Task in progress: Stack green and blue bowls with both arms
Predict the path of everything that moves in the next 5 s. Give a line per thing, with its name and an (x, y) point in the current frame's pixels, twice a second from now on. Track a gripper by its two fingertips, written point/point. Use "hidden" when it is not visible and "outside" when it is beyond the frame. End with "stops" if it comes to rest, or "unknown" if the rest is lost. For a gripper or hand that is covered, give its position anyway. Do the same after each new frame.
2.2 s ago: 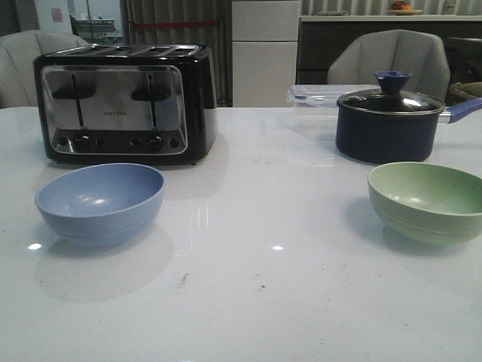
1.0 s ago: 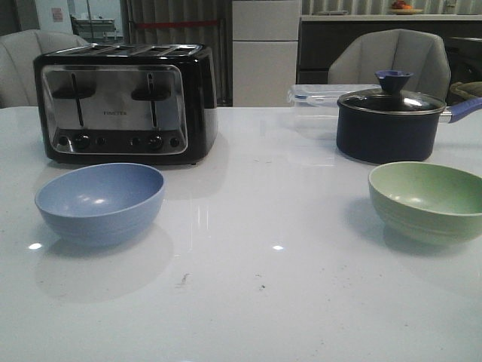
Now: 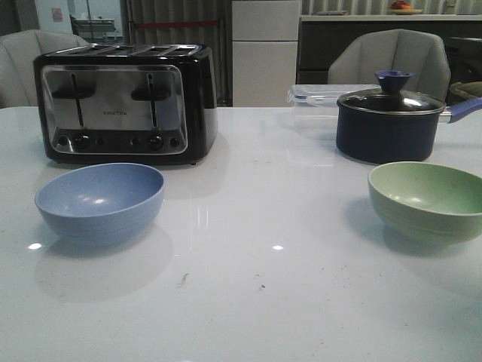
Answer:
green bowl: (430, 203) (430, 203) (430, 203) (426, 202) (387, 181) (314, 200) (263, 236) stops
robot's left gripper: outside outside outside outside outside outside outside outside outside (17, 188)/(60, 196) (49, 197)/(59, 199)
robot's right gripper: outside outside outside (464, 211)/outside (461, 177)/(479, 177) (316, 197)/(332, 196) (296, 227)/(326, 224) (303, 136)/(339, 127) (430, 66)/(468, 59) (458, 54)/outside (459, 54)/outside

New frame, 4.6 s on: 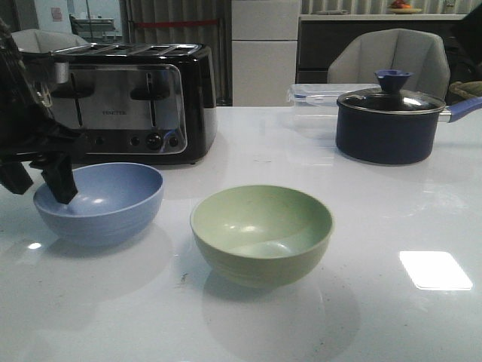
blue bowl: (99, 204) (99, 198) (197, 118) (260, 182) (261, 216) stops
robot's left gripper: (29, 197)/(63, 204) (55, 186)/(65, 187) (147, 103)/(157, 103) (205, 169)/(215, 170) (201, 195)/(228, 198) (162, 82)/(193, 85) outside outside outside outside outside
robot's right gripper: (458, 54)/outside (459, 54)/outside (459, 55)/outside (459, 55)/outside (461, 57)/outside (462, 59)/outside (475, 76)/outside outside outside stops

